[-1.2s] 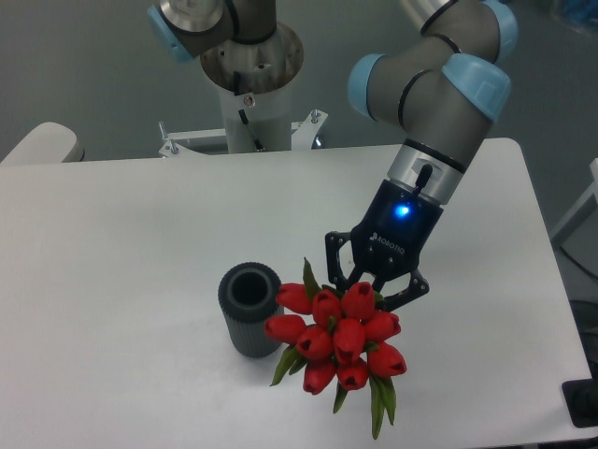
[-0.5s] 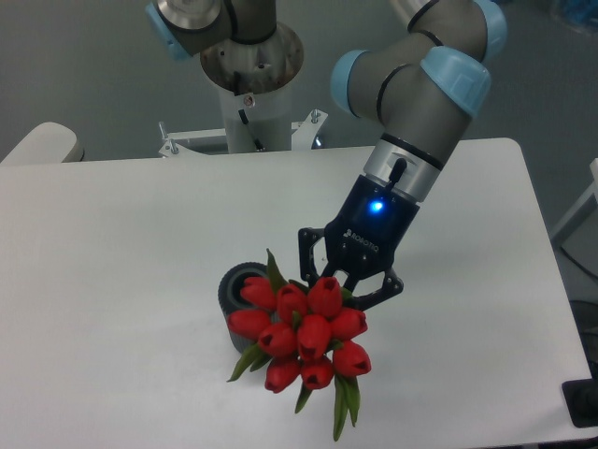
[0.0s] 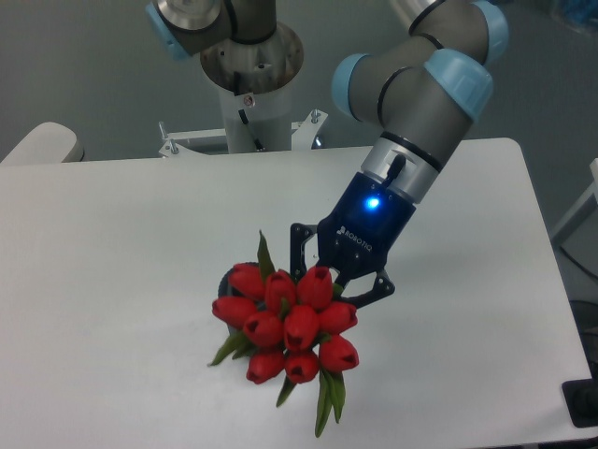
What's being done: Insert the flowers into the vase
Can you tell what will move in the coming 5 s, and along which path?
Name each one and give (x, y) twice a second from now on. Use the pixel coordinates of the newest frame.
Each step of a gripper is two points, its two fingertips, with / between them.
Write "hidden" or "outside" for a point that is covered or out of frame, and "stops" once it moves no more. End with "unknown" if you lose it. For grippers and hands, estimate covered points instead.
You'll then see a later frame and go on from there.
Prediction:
red tulip bouquet: (286, 328) (262, 298) (239, 267) (218, 236) (209, 211) (207, 208) (208, 213) (213, 224) (223, 239) (233, 258) (240, 273)
gripper: (303, 329)/(294, 322) (289, 308)/(279, 300) (274, 300)/(263, 290) (235, 278)/(225, 267) (224, 254)/(215, 243) (221, 254)/(213, 245) (222, 258)/(214, 249) (226, 262)/(219, 254) (237, 279)/(230, 270) (246, 288)/(238, 280) (278, 305)/(239, 261)

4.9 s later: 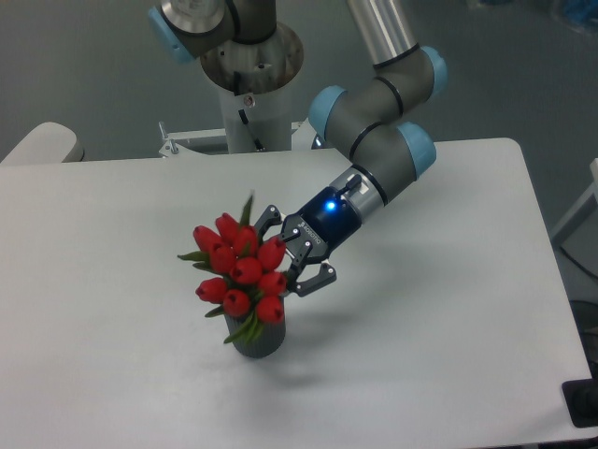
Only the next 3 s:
red tulip bouquet: (241, 272) (238, 275) (234, 278) stops
gripper: (270, 303)/(238, 267) (283, 304)/(244, 261) (309, 299)/(266, 258) (379, 280)/(329, 248) (456, 258)/(399, 236) (531, 247)/(470, 226) (579, 253)/(523, 223)

